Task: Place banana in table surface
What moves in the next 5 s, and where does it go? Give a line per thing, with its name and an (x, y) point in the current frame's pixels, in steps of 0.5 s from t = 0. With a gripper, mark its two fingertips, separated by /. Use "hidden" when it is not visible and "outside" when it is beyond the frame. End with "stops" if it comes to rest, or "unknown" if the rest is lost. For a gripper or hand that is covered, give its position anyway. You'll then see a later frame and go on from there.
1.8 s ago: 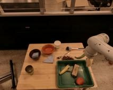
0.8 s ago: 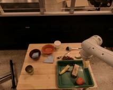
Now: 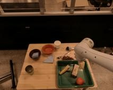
robot's right gripper: (81, 67)/(75, 54) (80, 64)/(74, 52) (78, 64)/(72, 53) (77, 64)/(71, 53) (76, 63)/(71, 52) (76, 62)/(70, 52) (75, 62)/(70, 52) (75, 62)/(70, 52) (75, 64)/(69, 54) (72, 68)/(65, 58) (70, 72)/(62, 62)

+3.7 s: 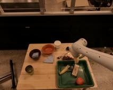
robot's right gripper: (75, 62)/(70, 52) (74, 66)/(67, 55) (71, 70)/(64, 60) (69, 73)/(61, 63) (69, 75)/(62, 65) (68, 75)/(61, 65) (67, 75)/(61, 66) (65, 72)/(63, 69) (66, 71)/(63, 68) (67, 72)/(63, 67) (68, 72)/(64, 66)

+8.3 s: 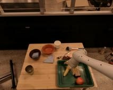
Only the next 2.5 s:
robot's right gripper: (72, 73)/(64, 63) (72, 73)/(64, 63) (72, 73)/(64, 63) (70, 70)/(66, 66) (69, 67)/(69, 67) (69, 67)/(68, 67)

